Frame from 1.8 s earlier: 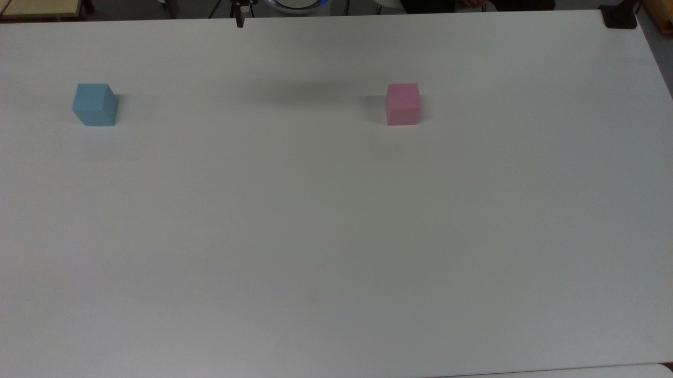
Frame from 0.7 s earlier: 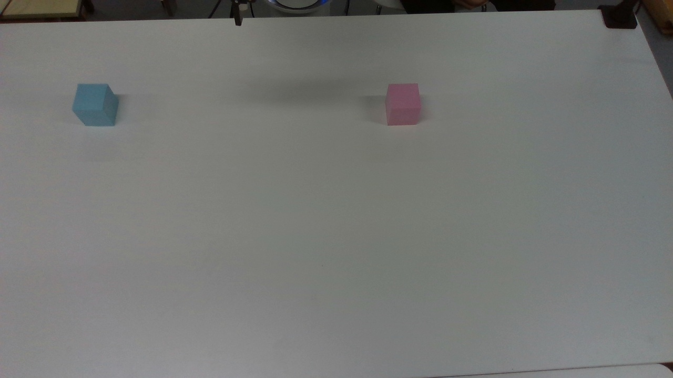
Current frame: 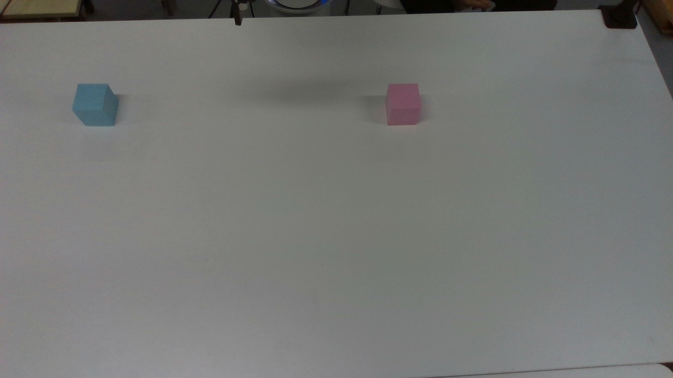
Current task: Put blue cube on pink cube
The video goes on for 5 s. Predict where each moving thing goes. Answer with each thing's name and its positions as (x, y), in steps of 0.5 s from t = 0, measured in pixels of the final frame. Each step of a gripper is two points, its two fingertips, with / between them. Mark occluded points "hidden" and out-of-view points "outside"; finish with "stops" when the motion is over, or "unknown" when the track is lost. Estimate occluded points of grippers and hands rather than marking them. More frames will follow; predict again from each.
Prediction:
gripper: (171, 14)/(233, 22) (171, 14)/(233, 22) (173, 14)/(235, 22) (170, 14)/(232, 22) outside (51, 28)/(101, 24) (55, 63)/(102, 64) (57, 84)/(103, 87) (67, 94)/(111, 96) (82, 106)/(115, 107) (85, 99)/(112, 99)

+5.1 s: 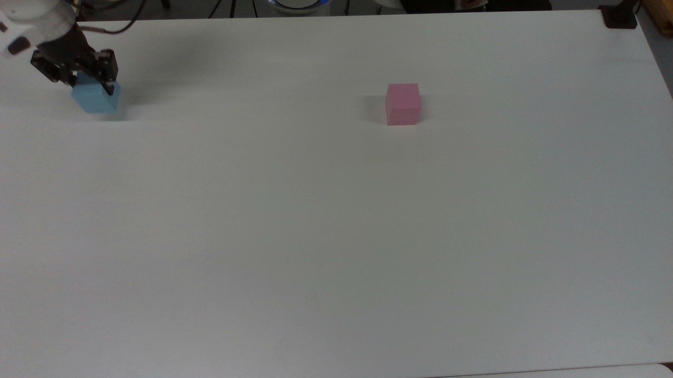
blue cube: (96, 91) (96, 41) (159, 32) (248, 31) (328, 29) (384, 33) (417, 48) (419, 67) (413, 80) (409, 85) (407, 86)
gripper: (84, 93)/(111, 93) (82, 44)/(111, 40) (142, 32)/(173, 29) (230, 27)/(264, 27) (312, 27)/(346, 26) (371, 24)/(404, 21) (402, 51)/(433, 48) (408, 70)/(437, 67) (401, 80)/(428, 78) (397, 87)/(424, 85) (391, 84)/(432, 83)

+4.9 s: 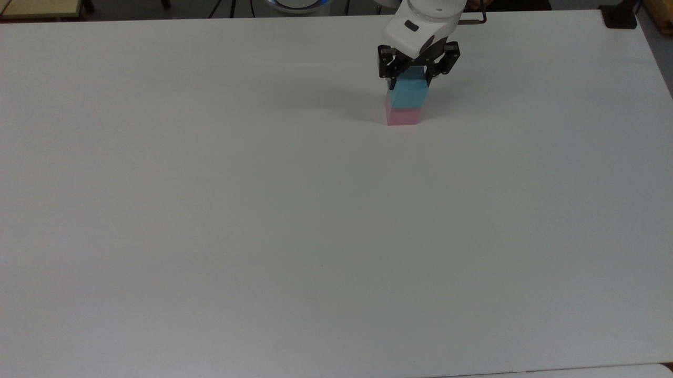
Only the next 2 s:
gripper: (395, 86)/(427, 84) (387, 82)/(432, 82) (368, 64)/(416, 68) (265, 24)/(323, 27) (160, 2)/(223, 1)

